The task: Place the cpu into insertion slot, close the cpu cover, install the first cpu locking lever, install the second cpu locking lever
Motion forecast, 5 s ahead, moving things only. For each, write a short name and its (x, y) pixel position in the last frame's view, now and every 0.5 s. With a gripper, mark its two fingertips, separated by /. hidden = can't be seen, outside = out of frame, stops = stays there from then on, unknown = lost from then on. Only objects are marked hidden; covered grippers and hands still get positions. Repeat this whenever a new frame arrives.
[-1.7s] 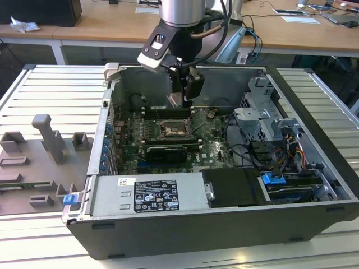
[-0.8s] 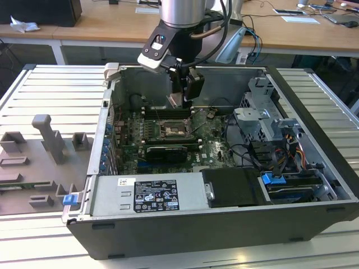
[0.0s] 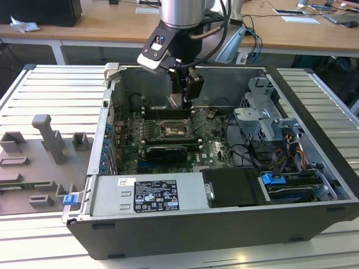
square silver CPU: (178, 100) (178, 102) (177, 103) (177, 105) (177, 105) (177, 106) (177, 106) (177, 106) stops
gripper: (186, 108)/(178, 96) (185, 110)/(178, 98) (185, 112)/(178, 100) (185, 113)/(178, 100) (185, 113)/(178, 101) (185, 114)/(178, 101) (185, 114)/(178, 102) (184, 115)/(178, 103) (184, 116)/(179, 104) stops

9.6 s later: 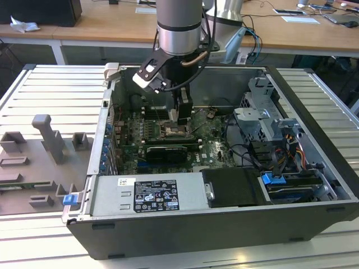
square silver CPU: (177, 115) (177, 116) (177, 117) (177, 118) (176, 117) (175, 117) (175, 119) (174, 121) (174, 124) (174, 126) (174, 127)
gripper: (182, 124)/(179, 112) (182, 126)/(179, 114) (182, 127)/(179, 114) (182, 127)/(179, 114) (181, 127)/(178, 115) (179, 125)/(176, 113) (177, 128)/(175, 116) (176, 130)/(174, 119) (175, 133)/(174, 122) stops

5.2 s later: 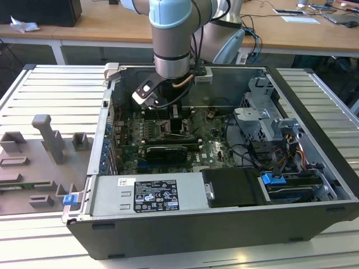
gripper: (176, 135)/(174, 124) (176, 136)/(174, 124) (175, 136)/(174, 125) (176, 137)/(174, 124) (176, 137)/(174, 124) (175, 136)/(174, 125) (176, 136)/(174, 123) (176, 135)/(174, 122) (176, 134)/(174, 121) (175, 130)/(175, 125) (175, 128)/(175, 126)

